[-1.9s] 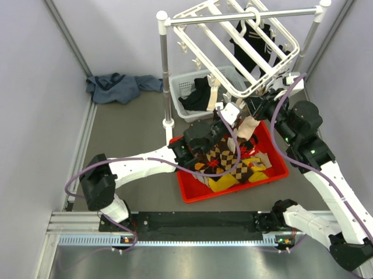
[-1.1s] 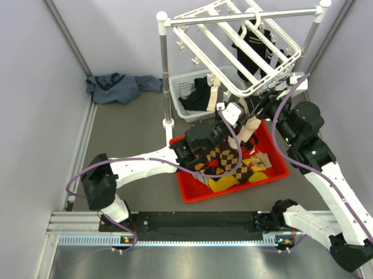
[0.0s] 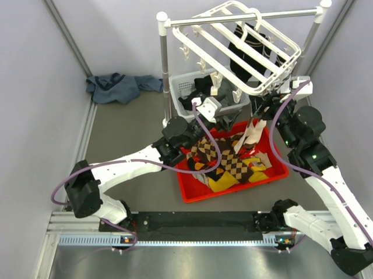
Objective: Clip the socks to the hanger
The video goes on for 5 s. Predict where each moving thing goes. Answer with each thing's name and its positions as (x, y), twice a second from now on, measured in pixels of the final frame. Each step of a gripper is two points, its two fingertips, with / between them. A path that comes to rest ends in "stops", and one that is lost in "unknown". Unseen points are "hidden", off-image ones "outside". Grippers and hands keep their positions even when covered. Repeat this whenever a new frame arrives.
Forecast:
beige sock: (252, 126) (253, 126) (252, 125) (251, 122) (253, 122) (251, 123) (253, 124) (255, 124) (257, 123) stops
robot's left gripper: (226, 95)/(241, 109) (231, 89)/(243, 99) (235, 94)/(239, 96) (238, 101)/(241, 104) (238, 103)/(241, 106) (240, 105)/(243, 108) (241, 109)/(244, 111) (240, 109)/(243, 112) (241, 108)/(244, 111) (239, 109)/(244, 112) (220, 133)/(233, 147)
robot's right gripper: (252, 94)/(264, 93) (253, 94)/(266, 93) (255, 97)/(269, 96) (250, 103)/(263, 97) (240, 103)/(250, 100) (241, 104)/(249, 102) (240, 106)/(247, 105) (241, 102)/(249, 101) (240, 100)/(247, 99) (242, 100)/(244, 100) (248, 93)/(250, 93)

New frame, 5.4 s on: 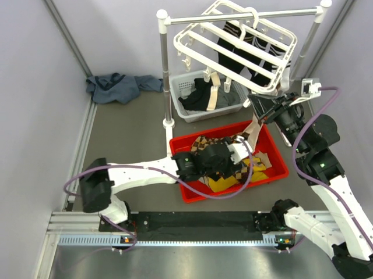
brown argyle sock: (235, 163) (235, 163) (235, 163) (232, 159) (220, 151) (212, 148) (212, 142) (214, 139) (220, 138) (224, 137) (226, 136)
robot's left gripper: (227, 152)/(236, 167) (241, 168)/(242, 179) (241, 172)/(241, 177) (238, 172)/(238, 172) (233, 152)/(233, 152) (225, 132)/(225, 132) (218, 120)/(218, 120) (223, 114)/(223, 114) (232, 112)/(232, 112) (236, 109)/(236, 109) (238, 108)/(238, 108)

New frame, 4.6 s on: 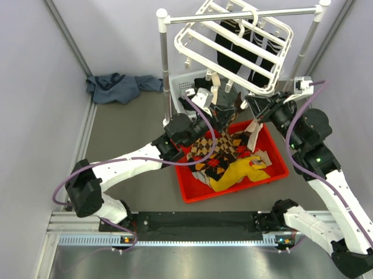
beige sock: (258, 121) (258, 121) (258, 121) (259, 121) (261, 122) (261, 122) (264, 122) (267, 120) (269, 119) (269, 118) (266, 118)
brown argyle sock: (225, 137) (226, 136) (229, 135) (231, 135) (234, 134) (242, 133) (249, 131) (253, 129) (256, 128) stops
robot's left gripper: (236, 108)/(236, 108) (238, 108)/(238, 108) (241, 108)/(241, 108) (244, 107)/(244, 107) (246, 106)/(246, 106) (241, 105)/(249, 111) (224, 96)/(239, 107) (237, 91)/(253, 104) (238, 89)/(247, 94) (239, 89)/(249, 94) (244, 92)/(245, 92)
robot's right gripper: (248, 95)/(250, 95) (248, 95)/(250, 95) (250, 95)/(251, 95) (252, 94)/(254, 94) (249, 93)/(256, 93) (250, 93)/(262, 93) (257, 92)/(273, 92) (260, 91)/(276, 92) (264, 92)/(280, 92) (265, 92)/(282, 93) (266, 96)/(283, 96)

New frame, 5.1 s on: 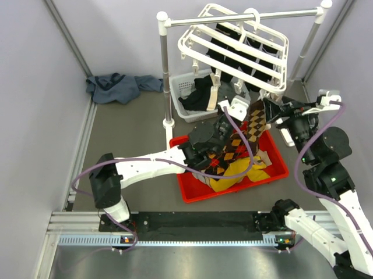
brown argyle sock: (254, 127) (246, 127) (244, 128) (248, 128) (252, 128) (249, 127) (251, 127) (249, 128) (254, 130) (251, 128) (249, 130)
robot's left gripper: (244, 93)/(244, 93) (234, 96)/(240, 99) (234, 99)/(244, 105) (219, 95)/(239, 106) (232, 89)/(253, 101) (229, 84)/(246, 90) (235, 89)/(239, 91) (239, 90)/(243, 92) (241, 95)/(245, 97) (238, 100)/(241, 102) (234, 100)/(238, 102)
robot's right gripper: (266, 97)/(283, 96) (266, 99)/(283, 95) (241, 104)/(255, 96) (252, 91)/(270, 89) (256, 91)/(274, 89) (257, 91)/(275, 89) (259, 93)/(277, 91) (256, 102)/(271, 93) (258, 98)/(272, 90) (239, 95)/(249, 92) (236, 95)/(244, 93)

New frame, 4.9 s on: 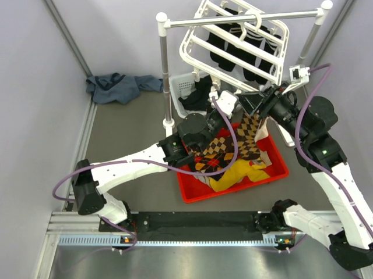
beige sock: (265, 119) (266, 117) (269, 116) (270, 115) (275, 111) (277, 108) stops
brown argyle sock: (249, 130) (249, 129) (253, 128) (254, 128) (257, 127) (260, 125) stops
robot's left gripper: (234, 100)/(238, 102) (238, 102)/(241, 104) (240, 101)/(244, 104) (240, 102)/(244, 104) (222, 115)/(238, 130) (213, 136)/(225, 148) (216, 134)/(225, 143) (223, 142)/(229, 148) (225, 145)/(226, 146) (223, 141)/(226, 143) (220, 143)/(220, 143)
robot's right gripper: (236, 94)/(245, 93) (235, 98)/(243, 97) (238, 95)/(245, 94) (242, 93)/(243, 92) (249, 86)/(250, 86) (255, 87)/(256, 87) stops

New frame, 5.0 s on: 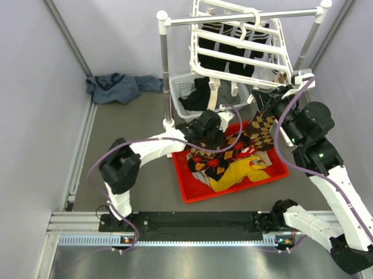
beige sock: (277, 108) (277, 108) (276, 110) (273, 113) (272, 114) (271, 115) (271, 115) (271, 115) (271, 114) (272, 113) (275, 113)
brown argyle sock: (262, 124) (261, 124) (259, 126) (257, 128) (256, 129) (255, 129) (254, 130) (254, 130) (255, 129) (256, 127) (259, 128)
brown argyle sock: (209, 146) (220, 129) (229, 127) (235, 130) (237, 129) (236, 128) (236, 127) (235, 126) (235, 125) (239, 123) (240, 119)
robot's left gripper: (220, 143)/(220, 143) (223, 116)/(223, 116) (233, 105)/(233, 105) (239, 107)/(239, 107) (241, 107)/(241, 107) (240, 104)/(240, 104) (240, 104)/(240, 104) (239, 102)/(239, 102) (238, 102)/(238, 102) (239, 98)/(241, 101) (219, 95)/(230, 106)
robot's right gripper: (255, 89)/(256, 89) (256, 90)/(256, 89) (253, 90)/(254, 90) (250, 91)/(251, 90) (250, 91)/(250, 91) (248, 93)/(249, 92) (247, 93)/(248, 93) (246, 94)/(247, 93) (243, 96)/(248, 93) (241, 99)/(256, 91) (252, 95)/(270, 90)

